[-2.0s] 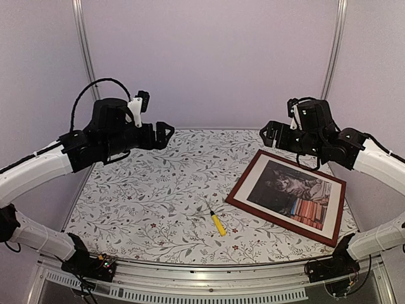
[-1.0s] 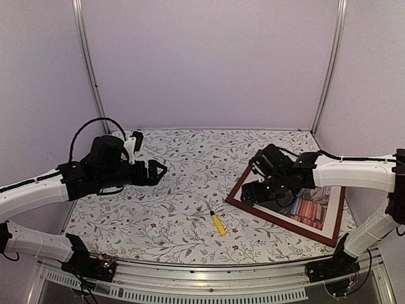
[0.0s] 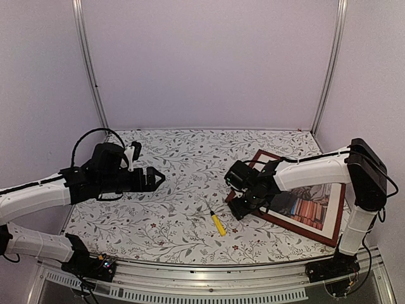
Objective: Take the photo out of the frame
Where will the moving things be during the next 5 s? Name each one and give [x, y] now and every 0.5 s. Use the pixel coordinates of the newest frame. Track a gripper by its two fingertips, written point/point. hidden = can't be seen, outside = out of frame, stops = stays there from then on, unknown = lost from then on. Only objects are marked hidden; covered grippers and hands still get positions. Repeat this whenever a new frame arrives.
wooden picture frame with cat photo: [292, 194] [292, 194] [292, 194] [292, 194] [292, 194] [288, 196] [282, 198] [265, 197] [261, 190] stops
robot's left gripper: [144, 179]/[164, 177] [143, 180]/[163, 177] [147, 183]/[166, 177] [151, 188]/[170, 182] [154, 189]/[172, 183] [154, 188]/[173, 182] [155, 188]/[173, 181] [156, 196]/[173, 190] [161, 206]/[180, 202] [167, 203]/[186, 199] [176, 201]/[196, 198]
robot's right gripper: [235, 213]/[250, 204] [237, 210]/[249, 202] [219, 194]/[226, 190] [217, 193]/[228, 188] [229, 201]/[240, 193] [231, 205]/[239, 198] [222, 198]/[226, 195] [202, 181]/[206, 179] [204, 163]/[212, 162] [217, 164]/[231, 161] [230, 211]/[243, 205]

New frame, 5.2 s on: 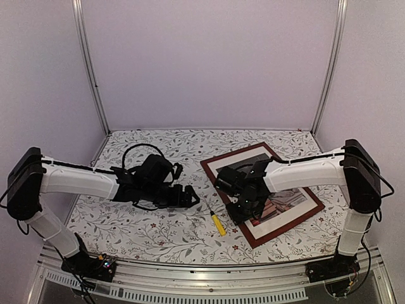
wooden picture frame with cat photo: [260, 189] [260, 189] [260, 190] [260, 190] [260, 190] [266, 191] [255, 187] [244, 184] [234, 180] [229, 178] [228, 177]
yellow-handled screwdriver: [215, 219] [215, 219] [208, 222] [199, 226] [195, 228] [187, 231] [172, 232] [158, 224] [144, 216] [137, 212] [136, 212]
robot's left gripper: [179, 202]/[199, 201] [190, 207]/[213, 210] [191, 209]/[215, 216] [181, 212]/[203, 219] [176, 223]/[199, 227] [181, 227]/[195, 229] [172, 229]/[177, 230] [139, 212]/[143, 213] [133, 206]/[139, 206] [131, 201]/[142, 202] [143, 172]/[158, 166]
robot's right gripper: [235, 220]/[246, 215] [239, 225]/[244, 223] [238, 226]/[244, 224] [236, 224]/[242, 222] [235, 223]/[241, 221] [245, 227]/[251, 224] [232, 219]/[237, 217] [212, 214]/[218, 212] [203, 207]/[209, 205] [203, 206]/[208, 204] [203, 204]/[208, 202]

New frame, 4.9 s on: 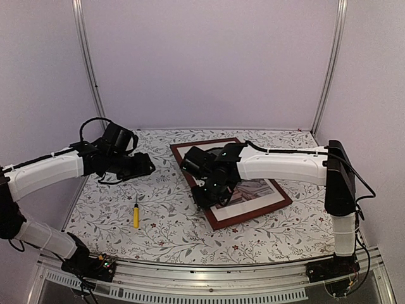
wooden picture frame with cat photo: [228, 177] [230, 176] [232, 178] [234, 182] [236, 186] [238, 186] [237, 182] [236, 175] [232, 165] [222, 152] [218, 146]
robot's left gripper: [140, 173]/[154, 168] [163, 168]/[175, 157] [177, 168]/[184, 156] [185, 161]/[186, 158] [186, 165]/[187, 161] [184, 165]/[186, 162] [183, 156]/[185, 152] [184, 147]/[186, 144] [181, 140]/[187, 129] [180, 114]/[193, 90] [183, 93]/[196, 71]
robot's right gripper: [202, 204]/[208, 202] [206, 199]/[212, 197] [207, 203]/[213, 201] [211, 209]/[217, 207] [199, 204]/[223, 191] [201, 204]/[225, 189] [204, 188]/[217, 176] [208, 180]/[214, 172] [210, 167]/[214, 161] [206, 140]/[211, 135] [205, 124]/[211, 120]

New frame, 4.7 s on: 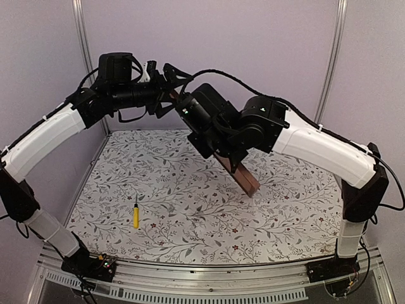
wooden picture frame with cat photo: [217, 146] [219, 146] [229, 150] [250, 164] [238, 182] [224, 190] [219, 201] [216, 210] stops
robot's left gripper: [179, 101]/[192, 78] [182, 95]/[196, 76] [173, 88]/[191, 73] [168, 111]/[184, 98] [166, 167]/[183, 157] [161, 190]/[179, 182] [160, 200]/[180, 194] [166, 202]/[186, 197] [165, 193]/[186, 189] [142, 185]/[165, 180] [120, 205]/[144, 199]
robot's right gripper: [205, 130]/[210, 125] [206, 123]/[211, 120] [218, 117]/[223, 115] [267, 125]/[271, 127] [269, 156]/[272, 158] [259, 169]/[261, 171] [257, 179]/[259, 181] [261, 206]/[270, 212] [258, 200]/[272, 207] [252, 184]/[268, 190] [254, 167]/[273, 175]

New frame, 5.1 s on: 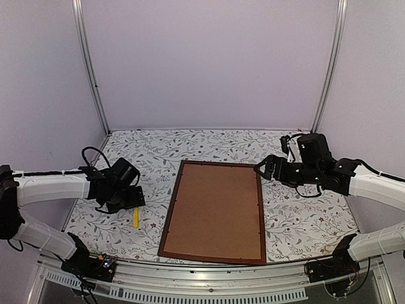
yellow-handled screwdriver: [136, 212] [136, 212] [136, 212] [136, 204] [142, 185] [155, 168] [169, 155] [181, 144] [186, 142] [185, 146] [194, 148]
robot's left gripper: [121, 206]/[142, 201] [129, 211]/[143, 209] [134, 209]/[139, 208] [134, 206]/[138, 204] [138, 180]/[141, 177] [155, 164]/[156, 161] [171, 147]/[171, 143] [181, 138]/[181, 135] [186, 136]/[185, 133] [186, 140]/[186, 132] [171, 143]/[177, 135]
robot's right gripper: [254, 169]/[273, 175] [258, 169]/[277, 176] [258, 173]/[276, 179] [256, 173]/[275, 179] [250, 174]/[268, 179] [227, 173]/[244, 177] [205, 168]/[220, 170] [189, 157]/[199, 160] [185, 159]/[189, 161] [187, 164]/[189, 165] [201, 170]/[203, 170]

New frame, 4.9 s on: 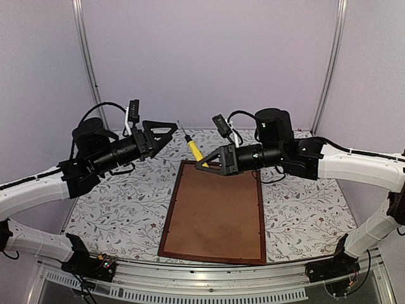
yellow-handled screwdriver: [193, 147] [198, 153] [200, 162] [201, 171] [201, 176] [201, 178] [203, 173] [203, 163] [201, 154] stops
robot's left gripper: [172, 136]/[177, 127] [182, 155]/[186, 150] [185, 155]/[187, 152] [190, 156]/[191, 155] [192, 169]/[192, 169] [195, 175]/[195, 175] [196, 173]/[196, 172] [193, 162]/[193, 161] [191, 153]/[191, 151] stops
robot's right gripper: [198, 166]/[200, 166] [206, 172]/[208, 171] [209, 178]/[211, 176] [211, 188]/[213, 186] [212, 193]/[214, 190] [213, 195]/[216, 193] [210, 193]/[218, 184] [211, 180]/[224, 173] [208, 157]/[212, 159] stops

